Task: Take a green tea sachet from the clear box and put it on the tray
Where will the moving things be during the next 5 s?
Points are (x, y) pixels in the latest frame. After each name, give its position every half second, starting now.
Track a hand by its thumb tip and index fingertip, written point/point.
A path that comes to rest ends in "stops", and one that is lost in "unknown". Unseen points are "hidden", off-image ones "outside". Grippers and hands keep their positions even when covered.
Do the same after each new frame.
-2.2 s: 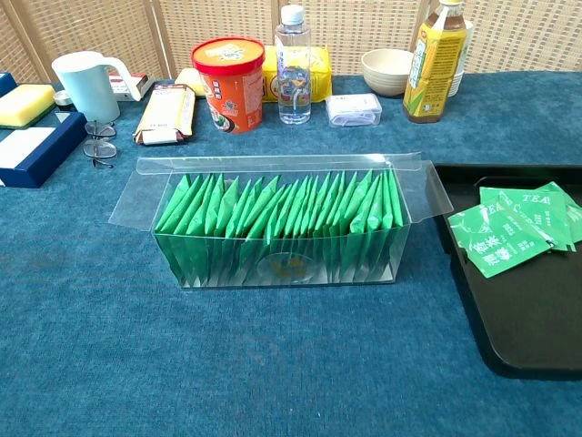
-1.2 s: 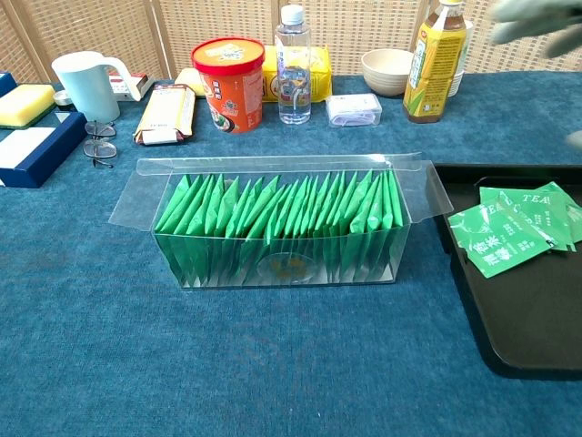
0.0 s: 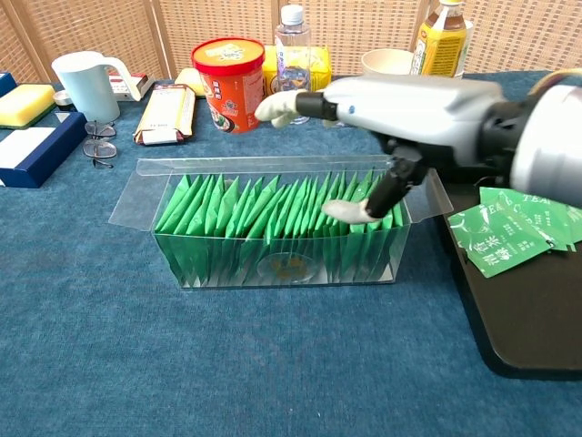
clear plastic box with hinged lid: (282, 221) (282, 218) (281, 200) (281, 193) (281, 192) (282, 189) (283, 190) (283, 194) stops
five-fingered robot hand: (325, 208)/(258, 113) (316, 170)/(259, 86) (323, 127)/(274, 52) (320, 106)/(306, 106) (321, 101)/(316, 109) (321, 95)/(310, 105) (322, 99)/(302, 96) (321, 112)/(284, 73) (320, 108)/(275, 33) (332, 135)/(271, 46) (350, 196)/(276, 132)

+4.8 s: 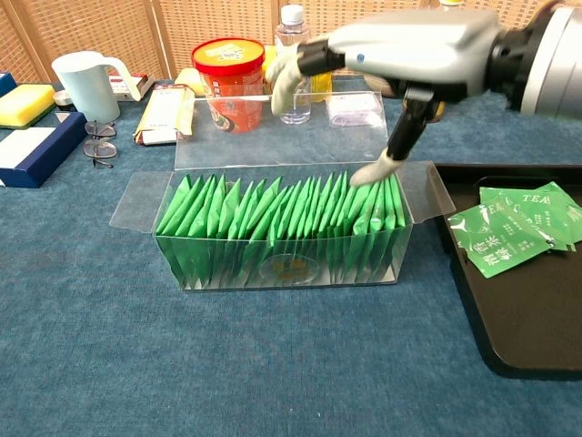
green tea sachet: (308, 226) (308, 226) (304, 226) (305, 226) (301, 225) (309, 225) (305, 225) (299, 225) (294, 220) (289, 213) (285, 207)
five-fingered robot hand: (354, 180)/(277, 110) (344, 219)/(274, 165) (324, 222)/(263, 180) (313, 216)/(245, 168) (301, 215)/(236, 169) (318, 213)/(258, 178) (308, 216)/(246, 186) (297, 215)/(233, 181) (290, 206)/(238, 180) (279, 194)/(246, 180) (274, 192)/(262, 186)

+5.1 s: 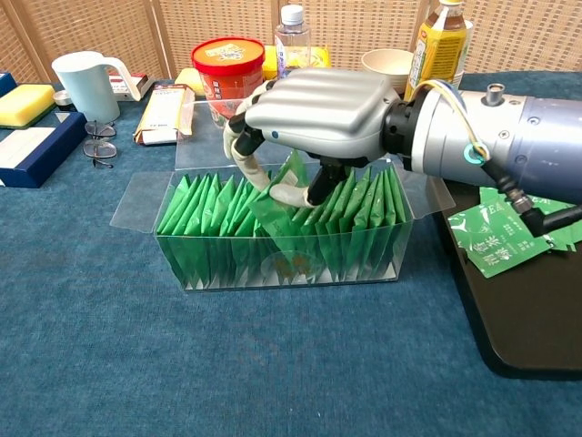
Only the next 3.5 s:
green tea sachet: (285, 206) (282, 198) (303, 150) (386, 84) (512, 110) (502, 190) (480, 228) (480, 228)
five-fingered robot hand: (273, 191)/(266, 187) (270, 183)/(262, 178) (296, 124)/(287, 118) (387, 42)/(377, 32) (528, 62)/(516, 54) (557, 92)/(527, 79) (575, 85)/(525, 40) outside

